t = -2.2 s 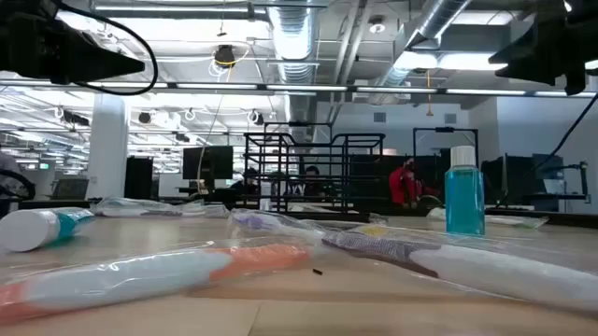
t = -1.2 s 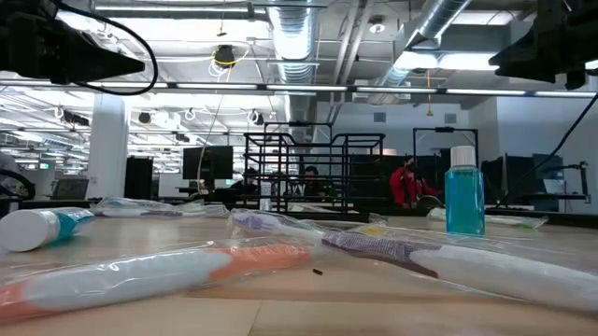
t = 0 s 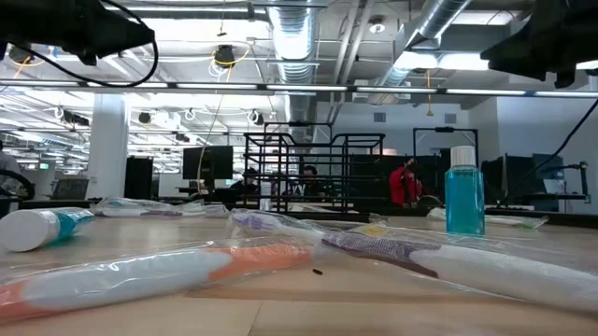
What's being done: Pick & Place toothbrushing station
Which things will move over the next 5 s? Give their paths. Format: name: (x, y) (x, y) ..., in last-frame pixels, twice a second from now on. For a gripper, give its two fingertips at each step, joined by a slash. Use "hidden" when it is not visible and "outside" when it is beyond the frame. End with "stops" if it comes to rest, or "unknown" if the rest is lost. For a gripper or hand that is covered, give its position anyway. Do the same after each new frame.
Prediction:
blue wrapped toothbrush: (148, 204) (148, 204) (148, 204) (148, 204) (148, 204) (148, 204) (148, 204) (148, 204) (148, 204) (147, 202) (172, 159)
robot's left gripper: (156, 37)/(157, 35) (164, 51)/(167, 47) (185, 100)/(189, 97) (180, 150)/(185, 149) (166, 174)/(173, 173) (158, 186)/(167, 185) (151, 195)/(161, 194) (146, 202)/(156, 202) (145, 206)/(153, 206) (149, 206)/(149, 206) (178, 158)/(178, 158)
robot's right gripper: (480, 56)/(486, 64) (477, 64)/(484, 71) (474, 66)/(480, 74) (473, 66)/(478, 74) (473, 65)/(478, 74) (472, 64)/(477, 73) (472, 64)/(477, 73) (472, 64)/(477, 73) (472, 64)/(477, 73) (472, 64)/(477, 73) (472, 57)/(475, 67)

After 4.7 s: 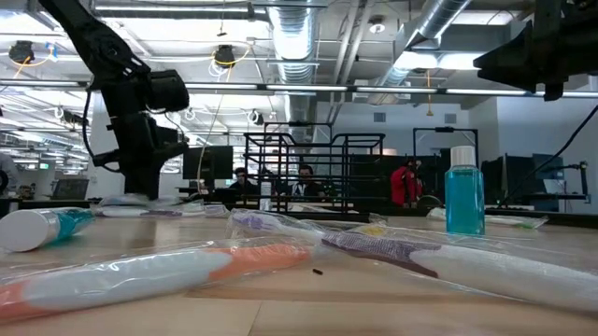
blue wrapped toothbrush: (147, 200) (190, 132) (237, 71) (268, 56) (279, 40) (279, 38) (278, 37) (277, 33) (278, 30) (286, 28) (290, 31)
robot's left gripper: (153, 198)/(153, 198) (201, 123)/(201, 123) (250, 62)/(250, 62) (282, 50)/(282, 50) (286, 28)/(286, 28) (286, 26)/(286, 26) (286, 23)/(286, 23) (285, 16)/(285, 16) (287, 9)/(287, 9) (294, 12)/(294, 12) (294, 12)/(294, 12)
robot's right gripper: (472, 64)/(477, 73) (468, 48)/(469, 59) (445, 41)/(443, 52) (392, 29)/(391, 40) (329, 21)/(329, 33) (312, 8)/(311, 23) outside/(307, 21) outside/(303, 13) outside/(303, 4) outside/(299, 6) (299, 2)/(299, 3)

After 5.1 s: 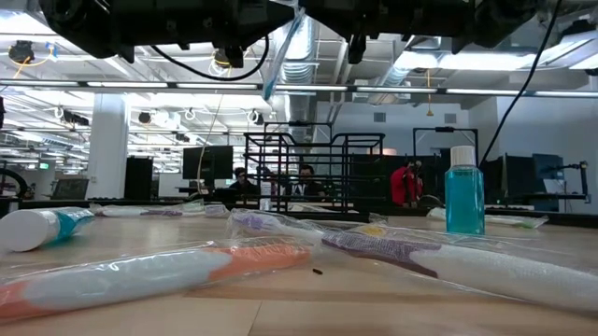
blue wrapped toothbrush: (291, 32) (301, 39) (334, 49) (351, 59) (356, 73) (361, 89) (356, 110) (357, 128) (362, 135) (361, 136) (356, 137)
robot's left gripper: (294, 13)/(294, 13) (293, 30)/(294, 23) (293, 48)/(294, 42) (292, 49)/(294, 43) (292, 49)/(294, 43) (293, 49)/(294, 43) (292, 49)/(294, 43) (292, 50)/(294, 44) (292, 50)/(294, 44) (291, 60)/(293, 55) (290, 63)/(292, 58)
robot's right gripper: (299, 3)/(299, 4) (309, 12)/(309, 13) (339, 17)/(339, 17) (350, 36)/(350, 36) (352, 44)/(352, 44) (363, 62)/(363, 62) (353, 84)/(353, 84) (351, 98)/(351, 99) (357, 99)/(357, 103) (359, 93)/(359, 104) (369, 71)/(367, 84)

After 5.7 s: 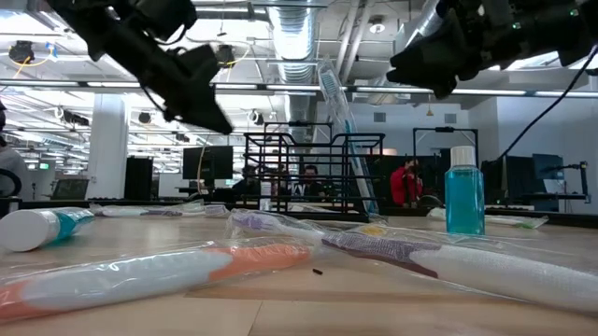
green wrapped toothbrush: (149, 208) (149, 208) (149, 208) (149, 208) (149, 208) (149, 208) (149, 208) (149, 208) (150, 205) (179, 165) (221, 112)
robot's left gripper: (225, 136)/(229, 134) (190, 167)/(193, 166) (176, 193)/(179, 193) (170, 202)/(173, 203) (169, 203)/(173, 204) (169, 203)/(174, 204) (167, 207)/(172, 208) (167, 209)/(170, 210) (169, 209)/(169, 209) (196, 148)/(196, 148) (235, 83)/(235, 83)

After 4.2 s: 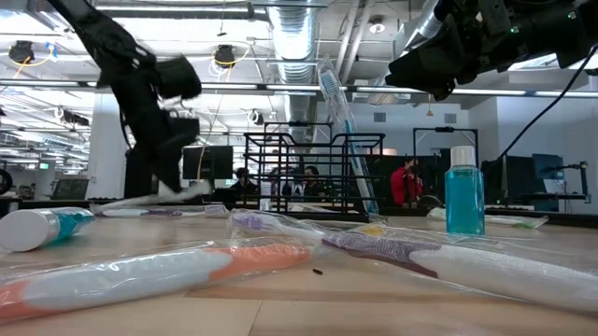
green wrapped toothbrush: (152, 198) (196, 144) (236, 92) (265, 67) (279, 71) (274, 84) (267, 106) (270, 131) (271, 140) (276, 141) (281, 140)
robot's left gripper: (178, 191)/(178, 191) (211, 121)/(211, 121) (248, 63)/(248, 63) (274, 33)/(274, 33) (289, 39)/(289, 39) (269, 45)/(269, 45) (266, 68)/(266, 68) (273, 99)/(273, 99) (273, 108)/(273, 108) (272, 113)/(273, 109) (268, 118)/(270, 114)

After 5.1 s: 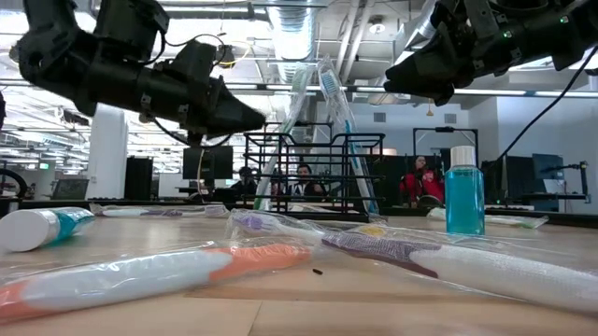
purple wrapped toothbrush: (163, 212) (163, 212) (163, 212) (163, 212) (163, 212) (162, 211) (160, 205) (185, 136) (222, 58) (250, 27) (283, 15)
robot's left gripper: (261, 126)/(263, 123) (208, 165)/(210, 163) (196, 176)/(199, 175) (185, 197)/(190, 197) (180, 207)/(184, 208) (177, 216)/(179, 217) (182, 206)/(183, 206) (206, 127)/(207, 127) (239, 42)/(239, 42) outside outside
robot's right gripper: (385, 76)/(383, 87) (383, 79)/(382, 90) (383, 79)/(382, 90) (383, 79)/(382, 90) (383, 79)/(382, 90) (383, 79)/(382, 90) (383, 79)/(382, 90) (382, 76)/(382, 87) (382, 41)/(379, 57) outside/(377, 11) outside/(333, 13)

